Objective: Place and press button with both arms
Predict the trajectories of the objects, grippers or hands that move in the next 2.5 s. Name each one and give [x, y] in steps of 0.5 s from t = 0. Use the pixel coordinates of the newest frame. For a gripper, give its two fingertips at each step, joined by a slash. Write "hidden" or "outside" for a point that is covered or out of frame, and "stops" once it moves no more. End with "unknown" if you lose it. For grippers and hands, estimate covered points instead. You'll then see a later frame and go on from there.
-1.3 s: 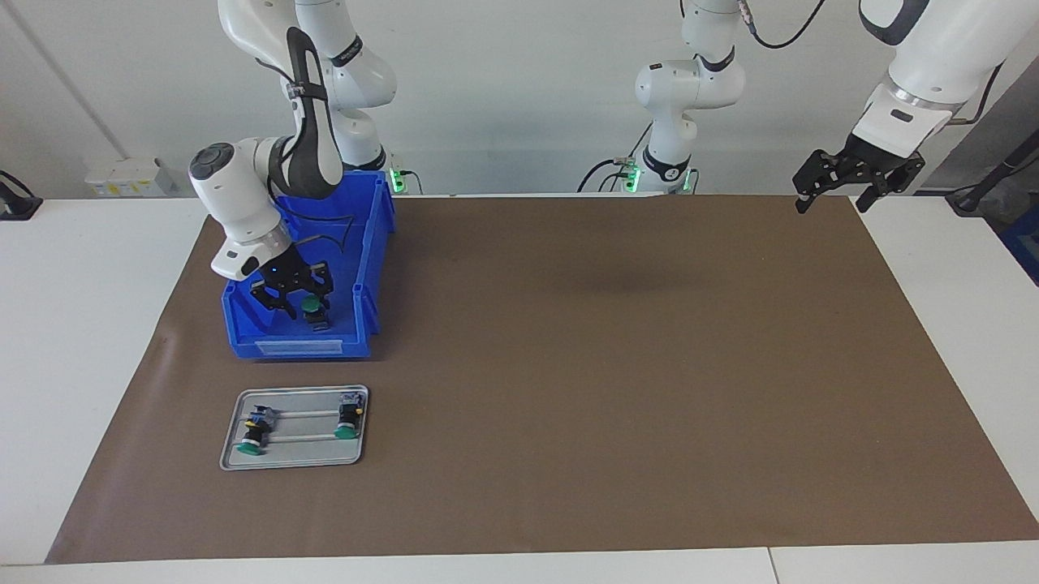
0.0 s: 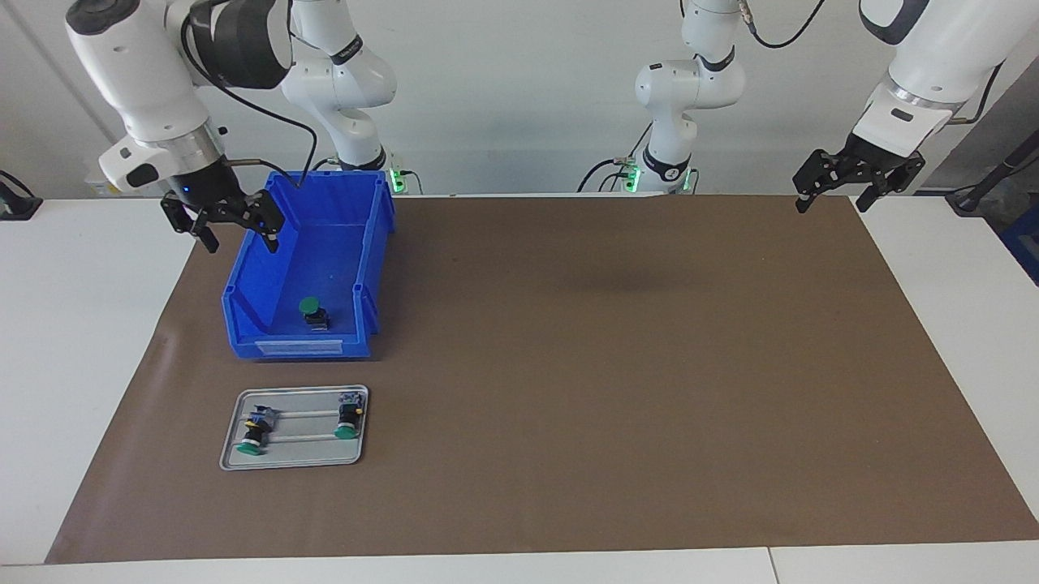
robot's right gripper: [216, 248]/[272, 248] [190, 214]/[250, 218] [189, 206]/[250, 210] stops

